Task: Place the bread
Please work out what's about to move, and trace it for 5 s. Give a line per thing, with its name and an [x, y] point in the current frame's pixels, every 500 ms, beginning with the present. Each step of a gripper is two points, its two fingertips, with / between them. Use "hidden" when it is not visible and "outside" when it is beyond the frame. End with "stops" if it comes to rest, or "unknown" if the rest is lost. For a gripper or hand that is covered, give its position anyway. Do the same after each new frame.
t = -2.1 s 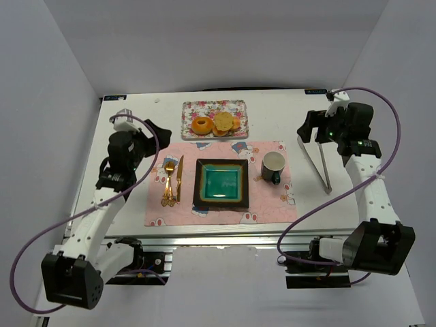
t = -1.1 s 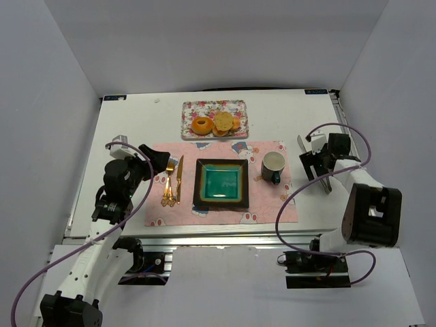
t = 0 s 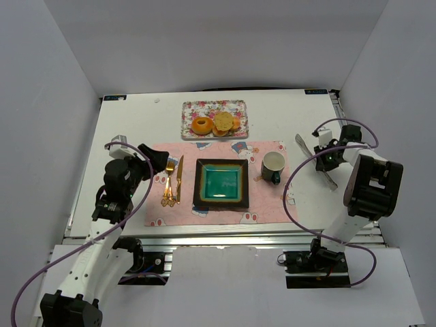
metal tongs: [316, 162] [284, 118] [255, 130] [244, 136] [244, 132] [243, 132] [243, 133] [244, 131] [245, 135] [241, 177] [245, 187]
bread slice: [223, 121] [223, 121] [223, 121] [223, 121] [223, 121] [223, 121] [223, 121] [220, 117] [216, 121] [214, 172] [219, 185]
robot's right gripper: [317, 168]/[319, 167] [283, 123]/[287, 119] [256, 139]/[258, 132] [251, 140]/[252, 132] [251, 137]/[253, 129] [250, 137]/[252, 128] [251, 137]/[253, 129] [253, 137]/[254, 134] [255, 137]/[255, 134] [261, 187]/[261, 183] [260, 194]/[260, 184]

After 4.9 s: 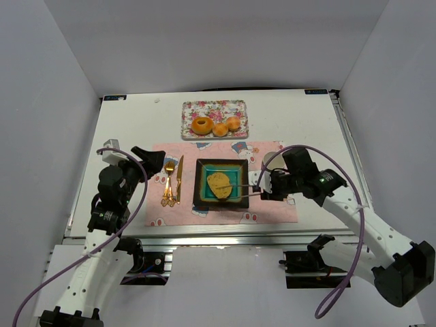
metal tongs: [246, 190] [236, 161] [227, 129] [225, 128] [225, 129] [225, 129] [229, 133] [239, 165] [240, 177] [254, 137] [274, 124]
orange bagel: [202, 125] [202, 125] [202, 125] [202, 125] [201, 125] [200, 125] [200, 126] [213, 162] [218, 177] stops
robot's left gripper: [148, 159]/[163, 151] [148, 159]/[164, 151] [148, 159]/[163, 151] [149, 160]/[163, 151] [148, 160]/[163, 152] [148, 160]/[163, 152] [148, 160]/[163, 152] [148, 160]/[163, 152] [148, 160]/[163, 152] [149, 161]/[163, 152] [157, 157]/[157, 157]
robot's right gripper: [261, 195]/[260, 185] [243, 158]/[244, 150] [229, 135]/[231, 127] [229, 134]/[230, 124] [228, 135]/[230, 125] [229, 134]/[230, 129] [237, 136]/[237, 131] [257, 184]/[257, 177] [256, 185]/[257, 173] [257, 142]/[259, 138] [274, 128]/[276, 126]

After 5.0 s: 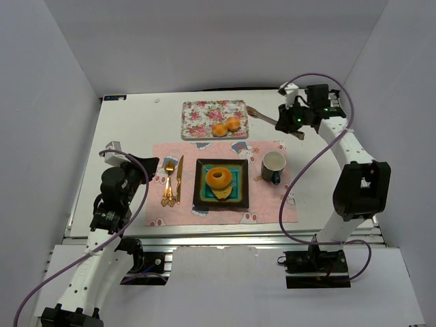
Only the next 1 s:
metal tongs: [275, 123] [308, 143] [313, 154]
robot's right gripper: [277, 127]/[279, 126] [312, 158]/[317, 158] [306, 161]/[325, 160]

